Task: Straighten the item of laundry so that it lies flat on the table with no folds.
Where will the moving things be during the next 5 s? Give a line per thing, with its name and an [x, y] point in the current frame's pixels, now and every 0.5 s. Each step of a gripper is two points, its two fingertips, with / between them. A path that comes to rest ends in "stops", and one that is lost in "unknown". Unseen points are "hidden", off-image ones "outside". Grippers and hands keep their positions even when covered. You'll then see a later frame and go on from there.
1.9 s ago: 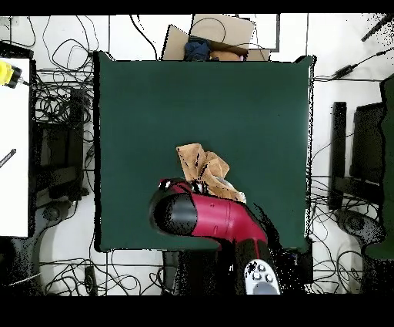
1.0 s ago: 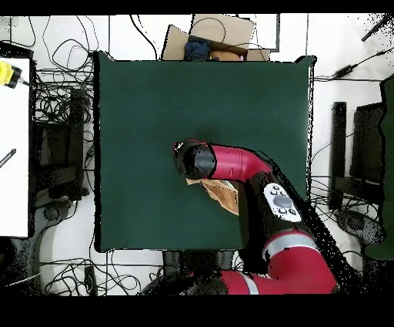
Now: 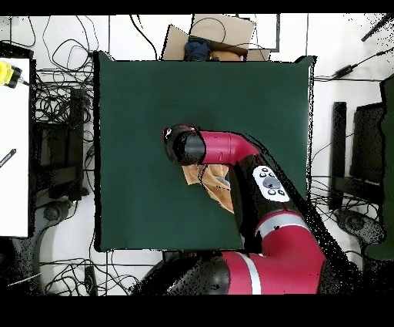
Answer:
tan towel: [211, 177] [211, 177] [211, 177] [212, 177] [217, 177] [220, 176] stops
gripper: [174, 131]/[185, 130] [170, 135]/[182, 133] [162, 143]/[173, 141] [166, 152]/[176, 149] [177, 149]/[188, 147] [176, 151]/[187, 149] [176, 150]/[187, 148] [174, 158]/[186, 155] [174, 160]/[186, 158] [181, 159]/[193, 157] [204, 155]/[215, 154]

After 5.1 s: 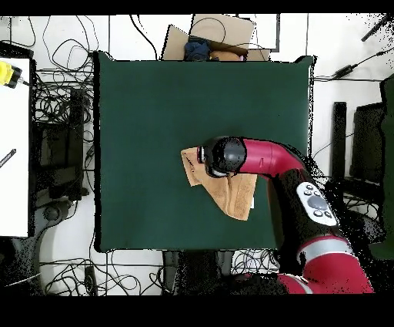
tan towel: [222, 176] [222, 176] [222, 176] [222, 176] [223, 175] [222, 176] [218, 181] [203, 197] [181, 208] [153, 220] [148, 220]
gripper: [208, 155]/[220, 154] [214, 151]/[225, 150] [209, 157]/[220, 155] [209, 156]/[218, 154] [213, 153]/[213, 153] [211, 155]/[211, 155] [188, 179]/[188, 179] [165, 206]/[166, 206] [144, 225]/[145, 225] [138, 239]/[138, 239] [142, 224]/[142, 224]

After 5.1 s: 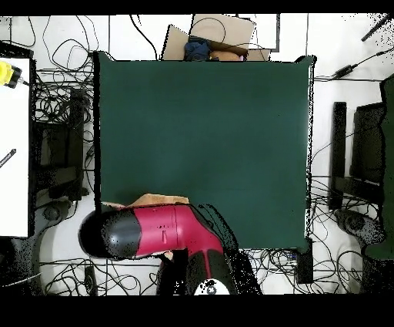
tan towel: [148, 220] [138, 210] [125, 176] [133, 145] [114, 143] [77, 141] [79, 122] [113, 94] [147, 78] [152, 89] [153, 98]
gripper: [142, 224]/[142, 223] [136, 218]/[136, 218] [128, 179]/[128, 178] [131, 136]/[131, 135] [105, 130]/[105, 130] [63, 130]/[63, 130] [51, 110]/[51, 110] [97, 56]/[97, 56] [144, 58]/[145, 58] [144, 77]/[144, 77] [149, 106]/[149, 105]

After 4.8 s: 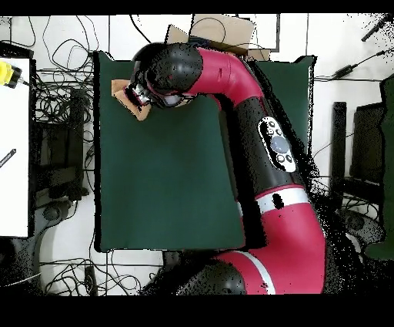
tan towel: [151, 95] [156, 103] [160, 109] [169, 120] [189, 136] [192, 136] [193, 137] [196, 139] [199, 142] [201, 144] [202, 147]
gripper: [143, 95]/[143, 95] [163, 120]/[163, 120] [167, 135]/[167, 135] [176, 138]/[177, 138] [210, 145]/[210, 144] [214, 140]/[214, 140] [212, 144]/[212, 144] [213, 150]/[213, 150] [226, 163]/[226, 163] [231, 174]/[231, 174] [226, 184]/[226, 184]

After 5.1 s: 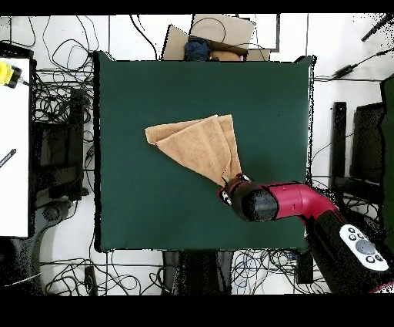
tan towel: [202, 147] [203, 153] stops
gripper: [226, 184]/[226, 184] [220, 197]/[225, 193] [218, 211]/[226, 203] [212, 206]/[221, 198] [175, 173]/[185, 166] [152, 141]/[163, 134] [166, 130]/[176, 126] [177, 129]/[189, 123] [186, 117]/[198, 111] [192, 123]/[204, 117] [195, 138]/[207, 133]

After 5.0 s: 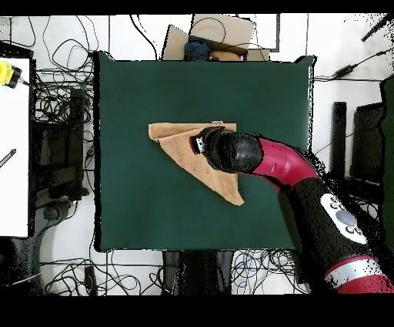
gripper: [195, 138]/[207, 133] [187, 140]/[199, 134] [187, 140]/[199, 134] [188, 139]/[200, 133] [188, 139]/[200, 134] [188, 139]/[200, 134] [192, 131]/[203, 126] [197, 128]/[209, 123] [199, 126]/[211, 122] [200, 125]/[212, 121] [203, 122]/[215, 117]

